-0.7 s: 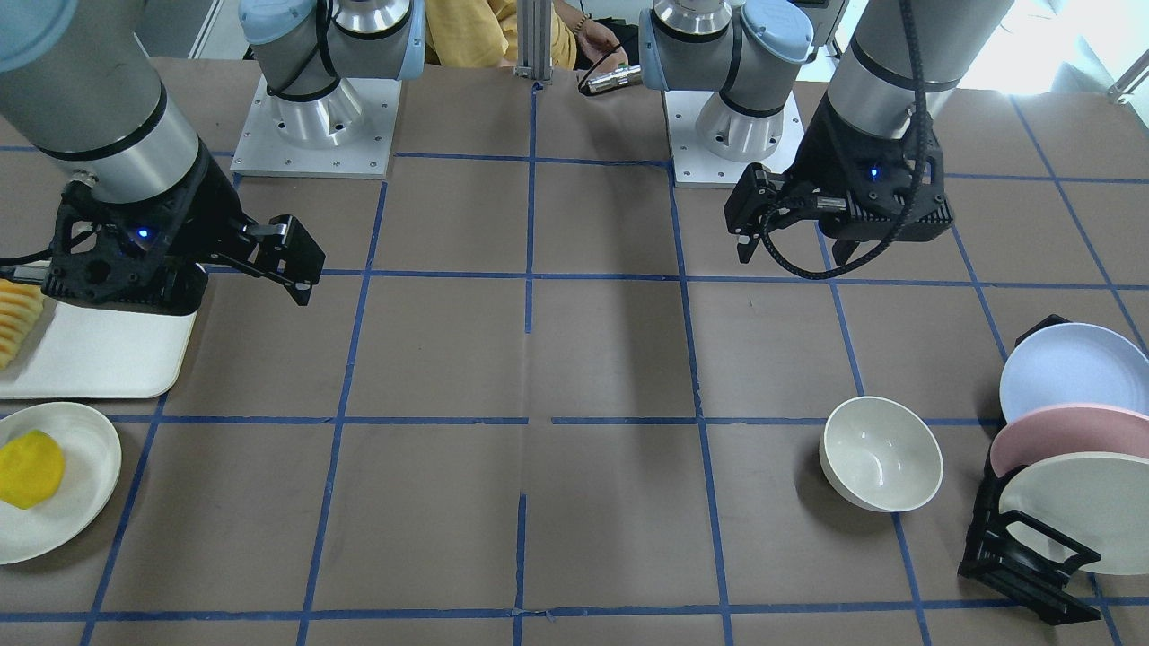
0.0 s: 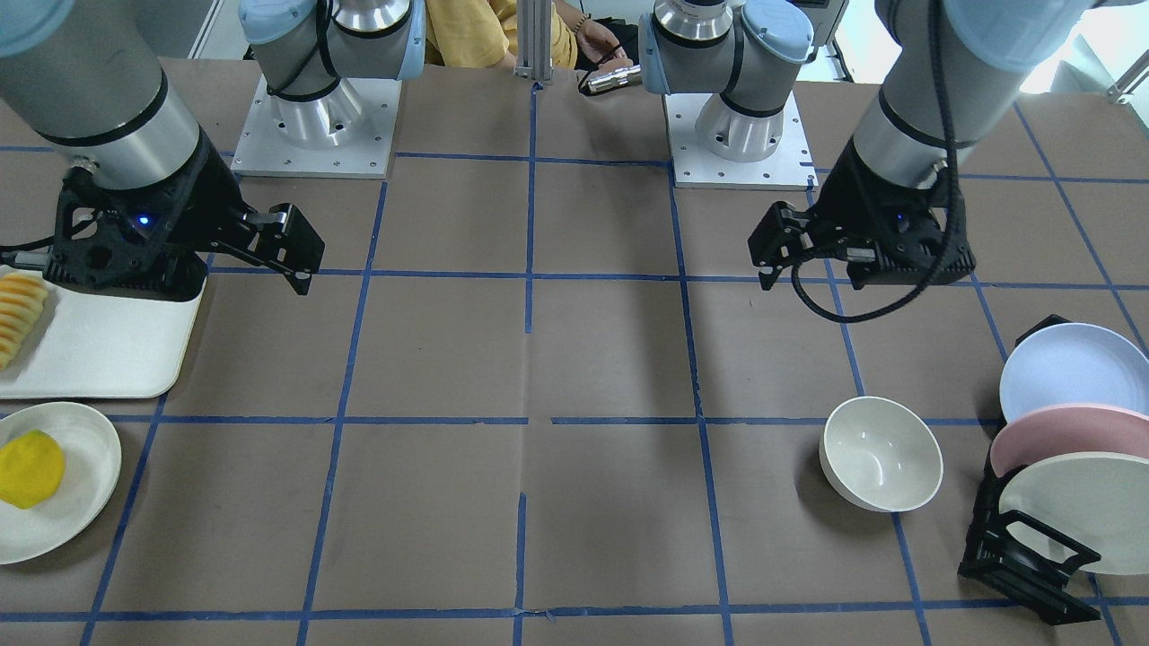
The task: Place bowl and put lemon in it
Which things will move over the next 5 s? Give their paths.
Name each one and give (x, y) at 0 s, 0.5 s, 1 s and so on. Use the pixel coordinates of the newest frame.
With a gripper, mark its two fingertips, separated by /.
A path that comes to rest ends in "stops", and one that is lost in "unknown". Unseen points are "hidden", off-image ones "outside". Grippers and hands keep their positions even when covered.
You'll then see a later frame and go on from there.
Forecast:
white bowl: (882, 454) (882, 454) (882, 454) (882, 454) (879, 454) (876, 454) (873, 454) (750, 435) (622, 414) (547, 403) (532, 402)
yellow lemon: (29, 468) (29, 468) (29, 468) (29, 468) (29, 468) (29, 468) (29, 468) (24, 466) (19, 464) (14, 421) (26, 342)
robot's left gripper: (849, 283)/(767, 284) (930, 362)/(861, 368) (951, 404)/(889, 410) (952, 439)/(888, 437) (942, 447)/(882, 444) (917, 456)/(901, 456) (912, 455)/(912, 455) (839, 436)/(839, 436) (664, 415)/(664, 415) (594, 405)/(594, 405) (584, 408)/(584, 408)
robot's right gripper: (304, 287)/(209, 279) (305, 271)/(212, 262) (223, 365)/(132, 349) (131, 453)/(48, 440) (96, 463)/(16, 451) (46, 475)/outside (52, 475)/outside (61, 486)/outside (49, 491)/outside (32, 472)/outside (41, 378)/outside

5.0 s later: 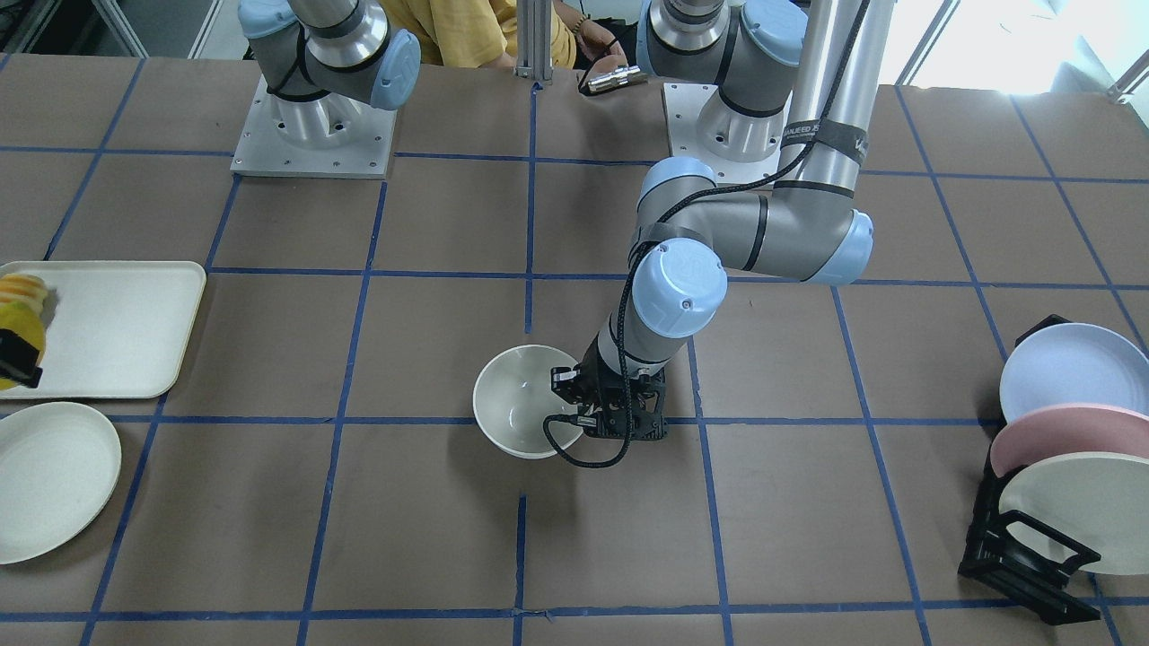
yellow lemon: (11, 343) (166, 338) (316, 336) (415, 361) (502, 386) (522, 407) (531, 419) stops
robot's left gripper: (584, 408)/(584, 408) (615, 416)/(583, 415) (765, 367)/(685, 355) (811, 274)/(723, 257) (797, 257)/(712, 244) (802, 251)/(716, 245) (806, 252)/(720, 246) (801, 236)/(714, 228) stops
robot's right gripper: (33, 385)/outside (189, 362)/(130, 357) (349, 368)/(293, 362) (479, 391)/(427, 387) (522, 409)/(473, 407) (551, 434)/(504, 434) (554, 439)/(510, 439) (556, 443)/(513, 444) (556, 442)/(508, 443) (550, 430)/(481, 430) (439, 385)/(361, 376)

